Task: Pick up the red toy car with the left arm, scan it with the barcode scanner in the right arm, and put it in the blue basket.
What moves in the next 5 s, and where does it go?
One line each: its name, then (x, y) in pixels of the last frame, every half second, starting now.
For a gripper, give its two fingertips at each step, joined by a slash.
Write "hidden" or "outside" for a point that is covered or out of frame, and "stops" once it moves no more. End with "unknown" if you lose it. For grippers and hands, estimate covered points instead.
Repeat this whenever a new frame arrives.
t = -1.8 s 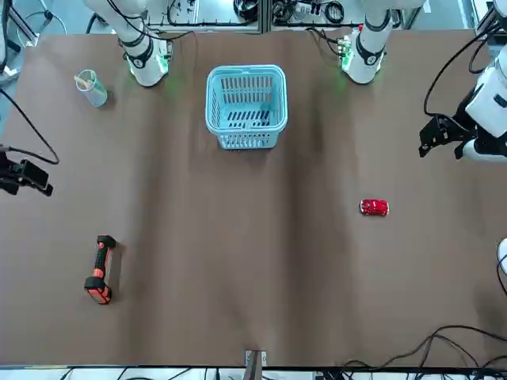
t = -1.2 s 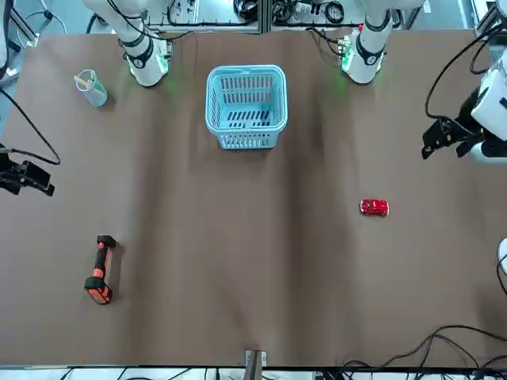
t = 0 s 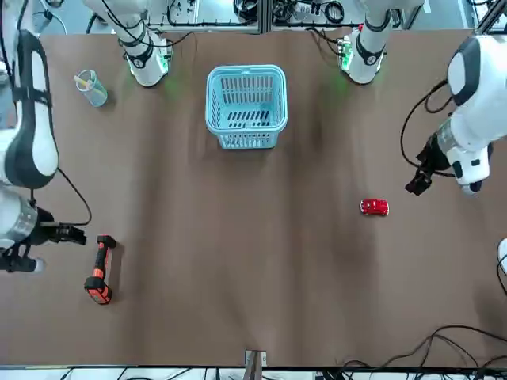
red toy car: (374, 207) (374, 207) (374, 207) (374, 207) (374, 207) (374, 207) (373, 207) (369, 209) (355, 212) (333, 203) (310, 191)
black and orange barcode scanner: (100, 272) (100, 272) (100, 272) (100, 272) (100, 272) (100, 272) (100, 272) (102, 269) (126, 251) (152, 223) (177, 193)
left gripper: (84, 241)/(82, 235) (92, 253)/(90, 245) (100, 264)/(98, 255) (105, 271)/(102, 260) (105, 270)/(103, 260) (107, 270)/(105, 261) (106, 269)/(105, 261) (108, 266)/(107, 259) (131, 251)/(129, 244) (155, 225)/(153, 218) (179, 198)/(176, 191)
right gripper: (417, 195)/(407, 188) (409, 204)/(401, 194) (401, 212)/(394, 201) (393, 220)/(387, 204) (388, 222)/(382, 202) (384, 220)/(380, 200) (381, 217)/(378, 200) (376, 218)/(374, 202) (361, 222)/(362, 205) (339, 214)/(340, 196) (315, 201)/(317, 184)

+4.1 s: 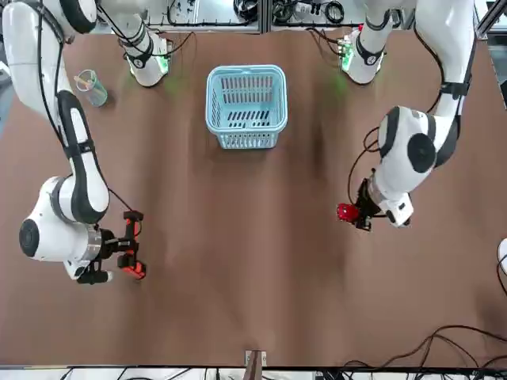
red toy car: (352, 213) (328, 201) (305, 189) (282, 177) (276, 175) (270, 174) (268, 173) (267, 173) (267, 173) (264, 159) (259, 121)
black and orange barcode scanner: (132, 246) (157, 217) (182, 187) (207, 158) (211, 156) (215, 154) (216, 153) (213, 153) (211, 154) (199, 167) (147, 192)
left gripper: (136, 247)/(135, 241) (160, 220)/(157, 213) (184, 192)/(180, 185) (208, 165)/(203, 158) (214, 162)/(208, 155) (219, 159)/(213, 152) (219, 158)/(213, 152) (216, 159)/(210, 153) (213, 160)/(207, 153) (199, 172)/(194, 165) (151, 192)/(147, 184)
right gripper: (358, 223)/(359, 205) (334, 211)/(336, 193) (311, 199)/(312, 182) (287, 187)/(289, 170) (281, 186)/(284, 169) (276, 184)/(278, 167) (273, 184)/(275, 166) (273, 184)/(275, 166) (273, 184)/(275, 166) (269, 169)/(271, 153) (261, 131)/(263, 115)

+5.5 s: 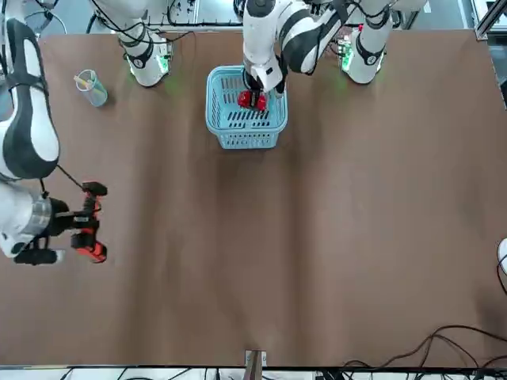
red toy car: (252, 101) (251, 100) (252, 101) (252, 103) (252, 108) (250, 113) (248, 119) (250, 118) (251, 118) (254, 119) (255, 120)
black and orange barcode scanner: (90, 224) (94, 239) (110, 243) (107, 240) (112, 241) stops
blue plastic basket: (246, 106) (246, 106) (246, 106) (246, 106) (246, 106) (246, 106) (246, 106) (246, 106) (246, 107) (246, 115) (246, 116)
left gripper: (97, 223)/(95, 216) (100, 237)/(99, 230) (116, 240)/(114, 233) (113, 237)/(111, 230) (116, 237)/(115, 230) (117, 238)/(116, 231) (118, 239)/(117, 232) (121, 240)/(119, 231) (123, 240)/(119, 231) (106, 240)/(104, 233) (99, 244)/(97, 236)
right gripper: (253, 108)/(256, 94) (251, 108)/(254, 94) (252, 108)/(255, 94) (250, 110)/(255, 97) (250, 115)/(255, 102) (248, 120)/(253, 108) (246, 126)/(251, 114) (244, 127)/(254, 115) (243, 129)/(256, 115) (244, 137)/(258, 123) (248, 133)/(261, 126)

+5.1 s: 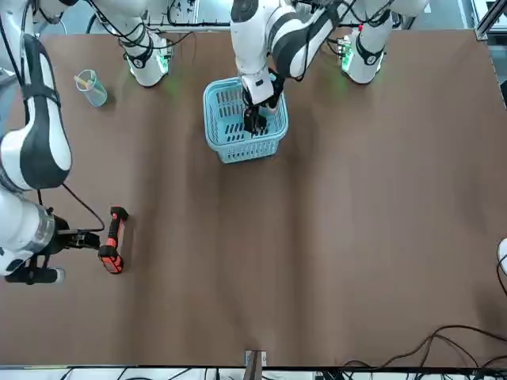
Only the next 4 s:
left gripper: (98, 245)/(97, 237) (83, 231)/(80, 221) (67, 217)/(64, 206) (55, 193)/(51, 181) (50, 170)/(46, 160) (42, 160)/(40, 152) (42, 171)/(40, 163) (42, 179)/(39, 169) (45, 181)/(41, 171)
right gripper: (250, 132)/(261, 126) (293, 144)/(299, 136) (337, 156)/(336, 146) (385, 153)/(382, 142) (416, 131)/(414, 120) (420, 121)/(419, 112) (420, 130)/(418, 122) (421, 135)/(419, 127) (421, 136)/(420, 127)

